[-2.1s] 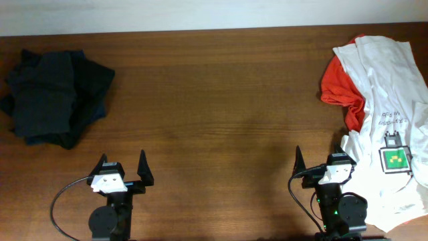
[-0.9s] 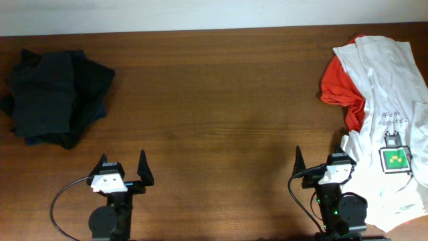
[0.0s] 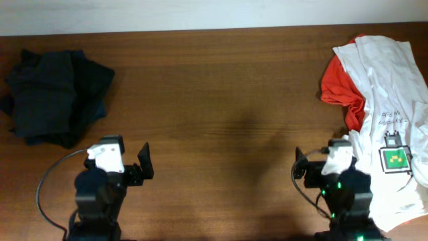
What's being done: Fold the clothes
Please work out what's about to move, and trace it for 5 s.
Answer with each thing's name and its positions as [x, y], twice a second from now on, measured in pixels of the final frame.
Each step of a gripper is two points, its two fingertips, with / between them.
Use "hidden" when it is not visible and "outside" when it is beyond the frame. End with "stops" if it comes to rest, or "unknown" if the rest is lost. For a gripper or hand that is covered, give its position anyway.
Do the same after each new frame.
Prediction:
white T-shirt with robot print: [391, 130] [389, 131] [389, 130] [389, 124] [394, 97] [381, 79] [315, 99] [305, 105] [304, 105] [304, 105] [274, 90]
robot's left gripper: [110, 148]/[146, 145] [117, 141]/[152, 139] [117, 141]/[152, 139] [117, 141]/[152, 139] [117, 141]/[152, 139] [117, 141]/[152, 139] [117, 141]/[152, 139] [156, 144]/[184, 147] [224, 158]/[246, 158] [236, 137]/[236, 137] [166, 83]/[166, 83]
robot's right gripper: [298, 149]/[332, 148] [328, 149]/[352, 162] [339, 145]/[357, 157] [333, 147]/[347, 156] [390, 111]/[390, 111] [351, 31]/[351, 31] [203, 105]/[204, 105] [284, 83]/[314, 87] [321, 89]/[354, 101] [322, 92]/[355, 104] [326, 94]/[360, 105]

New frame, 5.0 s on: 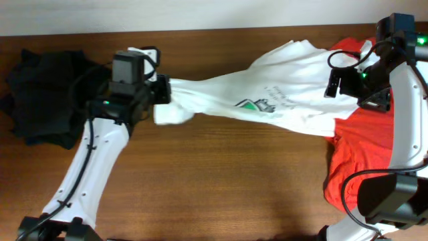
white T-shirt with robot print: [274, 90] [231, 91] [220, 92] [218, 94] [218, 94] [218, 94] [218, 94] [217, 95] [203, 107] [197, 113] [197, 113]
red T-shirt with white logo: [377, 134] [373, 134] [372, 135] [374, 139] [375, 140] [376, 141] [376, 141] [376, 141] [376, 141] [377, 141] [383, 144]
robot's left gripper: [166, 83]/[166, 83] [115, 60]/[115, 60] [109, 36]/[112, 35] [155, 112]/[181, 107] [201, 135]/[227, 134] [205, 149]/[205, 149] [212, 138]/[226, 133] [216, 136]/[216, 136] [138, 160]/[138, 160] [118, 164]/[118, 164] [119, 163]/[119, 163]
robot's right gripper: [326, 94]/[360, 105] [330, 118]/[339, 121] [321, 120]/[329, 122] [365, 144]/[375, 153] [351, 105]/[366, 116] [349, 106]/[365, 118] [348, 108]/[366, 120] [349, 110]/[366, 122] [349, 115]/[358, 120] [310, 120]/[318, 122] [339, 119]/[351, 125]

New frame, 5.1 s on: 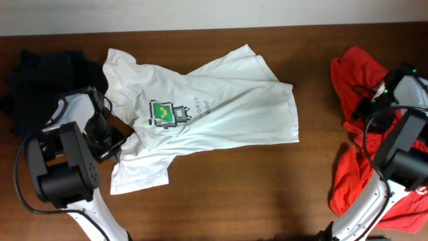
white T-shirt with robot print: [197, 113] [197, 113] [197, 113] [197, 113] [194, 104] [191, 91] [194, 73] [206, 48] [212, 41] [208, 64] [207, 72]
robot's left gripper: [119, 163]/[119, 163] [120, 163]/[120, 163] [120, 162]/[120, 162] [120, 162]/[120, 162] [127, 146]/[127, 146] [101, 73]/[101, 73] [45, 48]/[45, 48] [73, 5]/[73, 5] outside [128, 72]/[128, 72] [134, 119]/[134, 119]
robot's right gripper: [351, 122]/[366, 131] [306, 119]/[327, 130] [280, 143]/[295, 149] [285, 130]/[288, 131] [304, 128]/[304, 128] [343, 84]/[344, 84] [368, 66]/[369, 66] [349, 24]/[351, 25] outside [330, 80]/[333, 81] [289, 107]/[305, 111]

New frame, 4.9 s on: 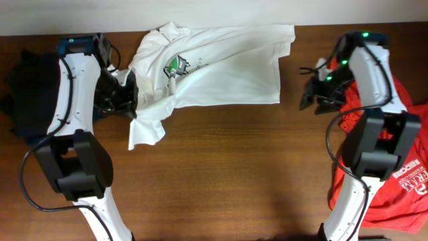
white T-shirt with robot print: [207, 72] [207, 72] [207, 72] [215, 85] [224, 99] [226, 108] [224, 109] [223, 103] [224, 98] stops
robot's left gripper: [137, 117]/[137, 117] [132, 118]/[132, 118] [132, 117]/[132, 117] [133, 125]/[133, 125] [148, 176]/[148, 176] [137, 169]/[137, 169] [127, 175]/[127, 175] [131, 118]/[131, 118] [133, 95]/[133, 95] [139, 99]/[139, 99] [127, 125]/[147, 114]
robot's right gripper: [299, 108]/[315, 112] [272, 101]/[286, 105] [277, 102]/[277, 102] [329, 142]/[329, 142] [334, 154]/[334, 154] [336, 156]/[336, 156] [344, 154]/[344, 154] [335, 119]/[336, 120] [332, 100]/[332, 100] [323, 91]/[330, 94] [317, 114]/[324, 117]

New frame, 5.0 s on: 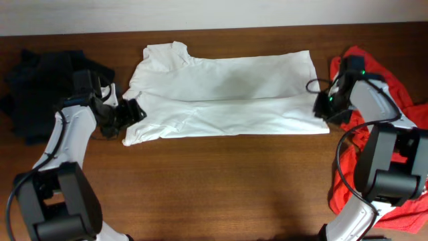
white T-shirt with robot print: [223, 96] [222, 96] [220, 107] [218, 124] [218, 128] stops
robot's left gripper: [127, 125]/[147, 114] [125, 144]/[135, 139] [113, 163]/[113, 163] [107, 172]/[110, 171] [111, 99]/[134, 94] [132, 78]/[151, 73] [144, 80]/[148, 79] [145, 72]/[148, 71] [145, 81]/[148, 80] [146, 82]/[146, 82] [146, 89]/[146, 89]
robot's right gripper: [317, 114]/[324, 117] [314, 127]/[320, 129] [319, 137]/[319, 137] [320, 161]/[321, 161] [323, 121]/[344, 129] [322, 123]/[343, 131] [323, 123]/[343, 131] [317, 97]/[337, 104] [307, 100]/[326, 105] [305, 82]/[322, 87] [292, 80]/[307, 84]

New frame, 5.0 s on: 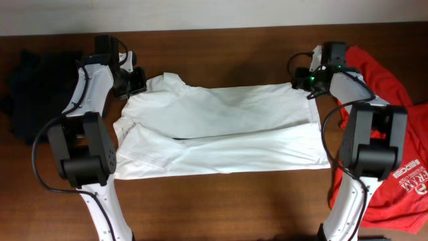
white T-shirt with robot print: [218, 129] [217, 131] [219, 141] [219, 150] stops
robot's left gripper: [146, 89]/[146, 89] [145, 88]/[145, 88] [136, 104]/[136, 104] [125, 137]/[125, 137] [123, 173]/[132, 170] [145, 132]/[155, 128] [176, 138]/[176, 138] [202, 161]/[202, 161] [202, 161]/[203, 161] [208, 146]/[214, 148] [182, 155]/[186, 155]
robot's right gripper: [292, 80]/[307, 84] [308, 93]/[308, 93] [320, 107]/[320, 107] [323, 137]/[323, 137] [323, 149]/[332, 150] [320, 146]/[329, 148] stops

